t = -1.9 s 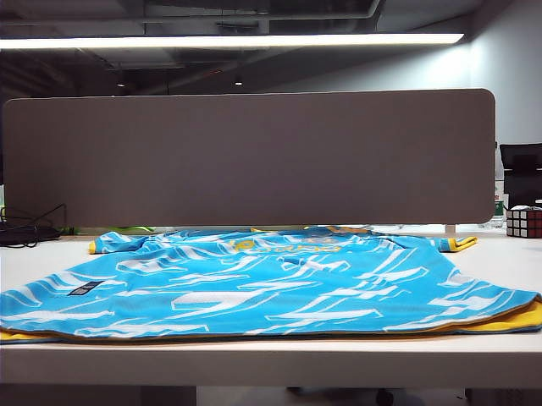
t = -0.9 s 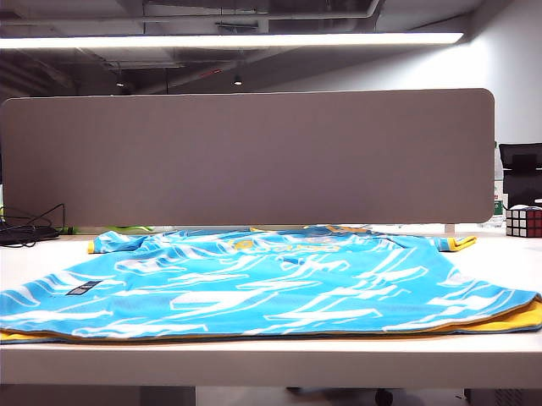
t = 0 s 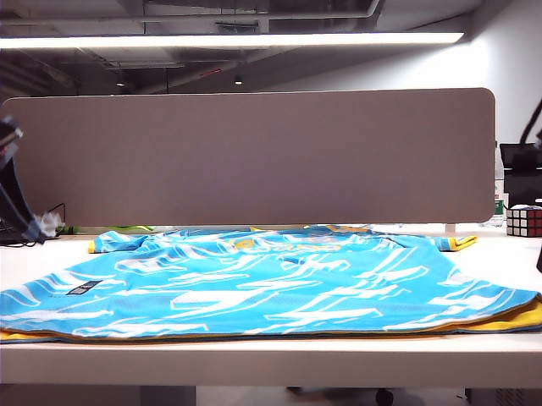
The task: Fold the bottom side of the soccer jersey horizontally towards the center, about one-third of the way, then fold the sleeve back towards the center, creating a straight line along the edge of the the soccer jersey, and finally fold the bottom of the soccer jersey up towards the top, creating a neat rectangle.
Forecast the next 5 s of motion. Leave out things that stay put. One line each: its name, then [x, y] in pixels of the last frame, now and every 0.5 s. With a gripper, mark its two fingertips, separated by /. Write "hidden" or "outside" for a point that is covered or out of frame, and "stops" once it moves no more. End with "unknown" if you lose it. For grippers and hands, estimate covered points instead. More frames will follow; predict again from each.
blue soccer jersey with yellow trim: [271, 289] [271, 289] [269, 289] [267, 288] [267, 273] [267, 242] [267, 211] [261, 248] [250, 274] [254, 278] [254, 278]
robot's left gripper: outside/[40, 240] outside/[37, 281] [17, 321]/[69, 286] [57, 322]/[66, 316] [36, 282]/[39, 280] outside outside [69, 158]/[71, 156] [73, 214]/[99, 188] outside/[10, 183] outside/[2, 244]
robot's right gripper: [540, 263]/outside [512, 279]/outside [467, 276]/[513, 308] [468, 301]/[481, 310] [485, 279]/[487, 281] outside outside [447, 135]/[449, 137] [410, 166]/[432, 181] [494, 181]/[530, 202] [491, 244]/[529, 269]

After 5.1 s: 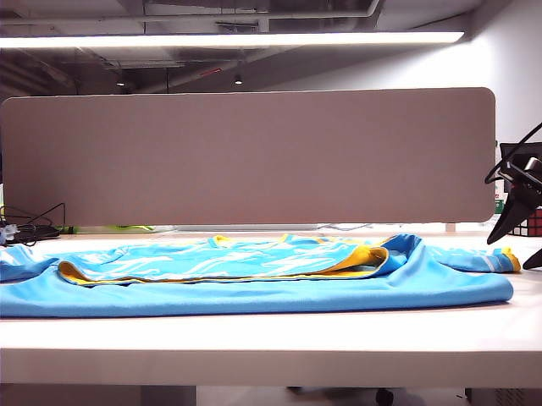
blue soccer jersey with yellow trim: [254, 278] [254, 278] [254, 278] [256, 277] [258, 277] [258, 285] [258, 286] [261, 295] [263, 300] stops
robot's left gripper: outside/[4, 245] [3, 278]/[45, 249] [26, 269]/[30, 266] [104, 230]/[105, 228] [148, 262]/[150, 261] [111, 291]/[113, 290] [105, 267]/[107, 267] [94, 272]/[95, 272] [88, 231]/[128, 210] outside/[38, 184] outside
robot's right gripper: [491, 244]/[529, 269] [471, 249]/[506, 271] [485, 265]/[487, 266] [413, 250]/[414, 251] [324, 222]/[326, 223] [355, 285]/[357, 285] [347, 252]/[348, 253] [333, 260]/[334, 261] [313, 209]/[343, 221] [425, 138]/[458, 152] [515, 212]/outside

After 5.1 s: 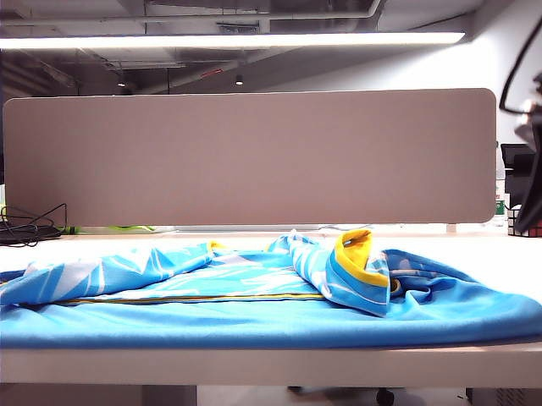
blue soccer jersey with yellow trim: [263, 300] [263, 300] [263, 300] [257, 299] [242, 296] [251, 239] [246, 211] [246, 253] stops
robot's left gripper: outside outside outside outside/[6, 295] [16, 291]/[19, 289] [8, 136]/[11, 133] [64, 134]/[66, 132] [93, 206]/[131, 172] [76, 111]/[98, 83] outside outside
robot's right gripper: [519, 229]/outside [519, 272]/outside [506, 286]/outside [440, 286]/[482, 326] [444, 287]/[446, 289] [472, 141]/[474, 143] [448, 110]/[449, 111] [369, 158]/[395, 184] [393, 82]/[399, 89] outside outside

